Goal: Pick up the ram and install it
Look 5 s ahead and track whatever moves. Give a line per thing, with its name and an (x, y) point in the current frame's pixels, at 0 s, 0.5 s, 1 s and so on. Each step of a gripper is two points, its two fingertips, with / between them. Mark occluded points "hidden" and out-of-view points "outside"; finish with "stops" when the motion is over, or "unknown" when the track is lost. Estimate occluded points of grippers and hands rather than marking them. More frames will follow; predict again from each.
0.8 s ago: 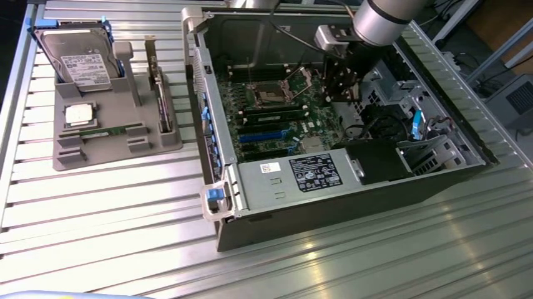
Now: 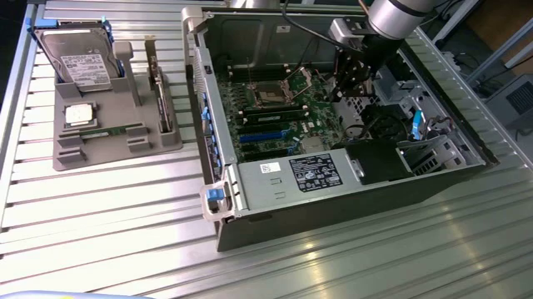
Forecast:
RAM stick: (351, 96) (358, 86) (364, 76) (369, 72) (370, 70) (368, 71) (367, 71) (365, 71) (363, 70) (361, 68) (359, 67)
black robot gripper: (335, 97)/(360, 95) (341, 88)/(365, 84) (346, 81)/(370, 75) (349, 78)/(372, 72) (350, 77)/(372, 71) (351, 78)/(371, 69) (351, 79)/(369, 68) (351, 80)/(368, 66) (350, 81)/(365, 64) (349, 81)/(363, 63) (348, 80)/(360, 61)

